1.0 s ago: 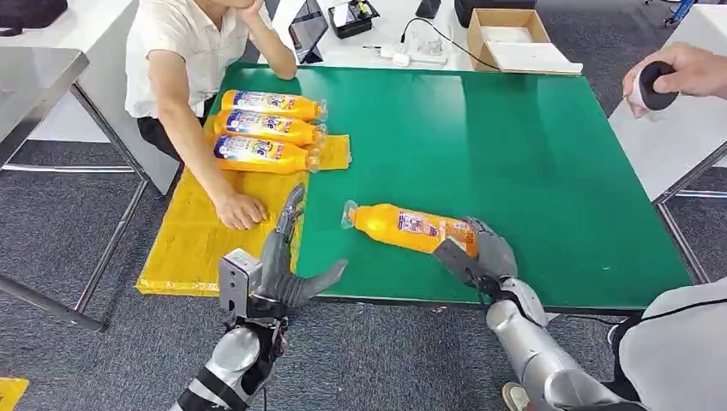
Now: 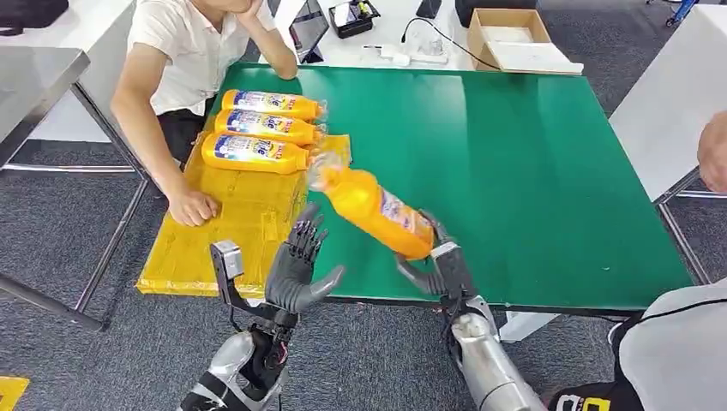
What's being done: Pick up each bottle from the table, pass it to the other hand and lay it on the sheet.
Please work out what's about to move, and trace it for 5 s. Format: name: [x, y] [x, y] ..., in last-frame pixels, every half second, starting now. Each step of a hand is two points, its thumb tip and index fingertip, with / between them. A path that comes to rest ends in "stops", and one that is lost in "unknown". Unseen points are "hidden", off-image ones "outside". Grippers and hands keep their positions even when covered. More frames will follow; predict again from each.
orange juice bottle: [378, 212] [353, 224] [328, 235] [316, 235] [313, 232] [310, 228] [282, 219] [248, 212] [239, 207] [242, 210] [251, 228]
white handheld controller: hidden hidden hidden hidden hidden hidden hidden hidden hidden [662, 203] [630, 217]
left robot hand: [343, 268]/[315, 204] [342, 260]/[310, 195] [340, 252]/[306, 185] [331, 244]/[304, 183] [324, 238]/[304, 186] [317, 232]/[305, 189] [292, 214]/[275, 183] [267, 200]/[237, 175] [265, 210]/[239, 170] [275, 232]/[265, 177] [284, 242]/[283, 200]
right robot hand: [399, 260]/[420, 211] [374, 272]/[392, 221] [349, 284]/[364, 231] [340, 288]/[357, 231] [345, 289]/[365, 225] [349, 290]/[374, 219] [380, 291]/[398, 213] [425, 289]/[430, 206] [435, 287]/[441, 200] [431, 281]/[435, 192] [425, 278]/[426, 189]
seated person's left-side hand: [218, 205]/[211, 216] [218, 205]/[211, 216] [217, 205]/[211, 216] [218, 205]/[212, 216] [218, 205]/[212, 216] [217, 205]/[211, 216] [212, 208]/[204, 219] [199, 212]/[191, 224] [189, 217]/[178, 231] [177, 222]/[165, 237] [166, 226]/[156, 239]
operator's right hand: [704, 161]/[712, 187] outside outside outside outside outside outside outside outside [667, 158]/[629, 165] [627, 180]/[591, 185]

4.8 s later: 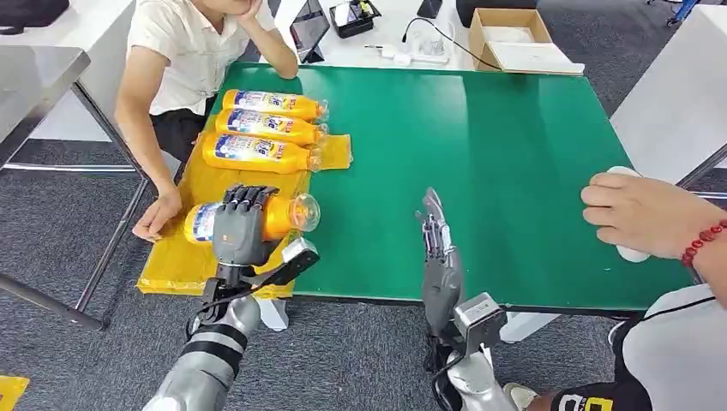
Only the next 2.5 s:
orange juice bottle: [248, 219] [257, 242] [279, 239] [296, 239] [309, 242] [321, 246]
left robot hand: [281, 235]/[277, 190] [290, 252]/[291, 217] [303, 245]/[311, 201] [314, 239]/[321, 193] [322, 234]/[324, 189] [330, 229]/[328, 186]
right robot hand: [428, 278]/[431, 190] [419, 277]/[420, 187] [422, 278]/[422, 188] [414, 276]/[426, 189] [401, 273]/[431, 189] [387, 270]/[436, 190]
operator's right hand: [627, 175]/[591, 181] [627, 187]/[591, 192] [690, 172]/[654, 177] outside outside outside

